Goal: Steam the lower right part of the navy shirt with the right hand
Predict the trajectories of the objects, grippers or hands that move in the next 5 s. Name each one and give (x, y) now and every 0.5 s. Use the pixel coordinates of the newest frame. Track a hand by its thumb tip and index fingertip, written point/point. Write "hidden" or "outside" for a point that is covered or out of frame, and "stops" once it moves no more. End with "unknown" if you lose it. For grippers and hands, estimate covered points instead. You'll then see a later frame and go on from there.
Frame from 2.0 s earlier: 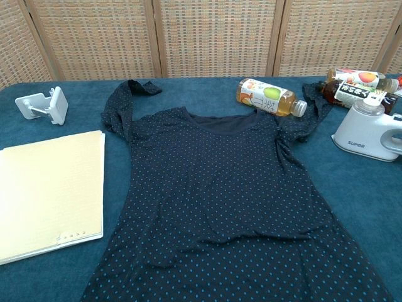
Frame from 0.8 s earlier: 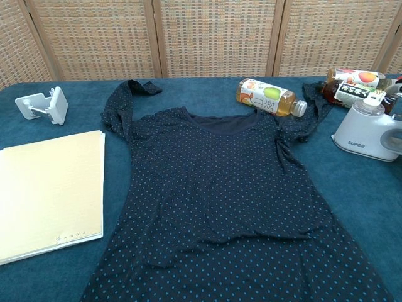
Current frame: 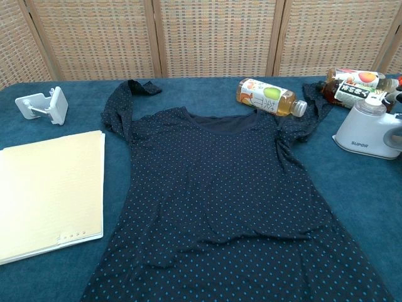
white handheld steam iron: (374, 130) (367, 123) (366, 123) (353, 107) (338, 74) (270, 99) (219, 143) (232, 150) (289, 142) (270, 152) (223, 170)
right robot hand: (387, 99)/(398, 98) (375, 90)/(387, 101) (374, 96)/(383, 104) (380, 97)/(374, 92) (366, 64)/(363, 60) (294, 86)/(289, 80) (242, 124)/(234, 119) (256, 133)/(251, 128) (308, 125)/(303, 118) (290, 134)/(283, 127) (243, 149)/(235, 144)

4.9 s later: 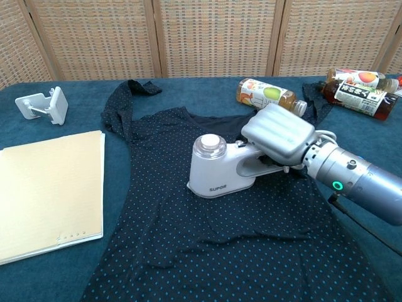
white handheld steam iron: (230, 165) (197, 191) (227, 182) (297, 157) (295, 164) (254, 201) (242, 230) (286, 192) (316, 170) (301, 198) (288, 237)
right robot hand: (250, 145)/(242, 140) (217, 165)/(207, 160) (246, 155)/(236, 150) (315, 136)/(307, 131) (313, 142)/(304, 137) (275, 174)/(263, 167) (263, 194)/(248, 187) (305, 163)/(292, 158) (335, 146)/(324, 142) (322, 172)/(309, 167) (309, 203)/(293, 195)

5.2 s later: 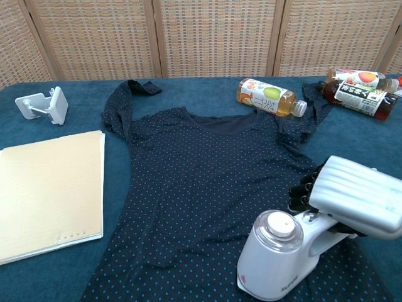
white handheld steam iron: (287, 251) (316, 219) (340, 163) (358, 103) (369, 107) (374, 115) (378, 119) (384, 123) (387, 128) (387, 133) (388, 135)
right robot hand: (308, 213)/(291, 204) (333, 185)/(317, 177) (358, 134)/(346, 127) (378, 79)/(370, 74) (389, 85)/(383, 81) (390, 91)/(386, 86) (383, 85)/(385, 74) (383, 81)/(391, 69) (382, 82)/(391, 70) (376, 82)/(384, 69) outside

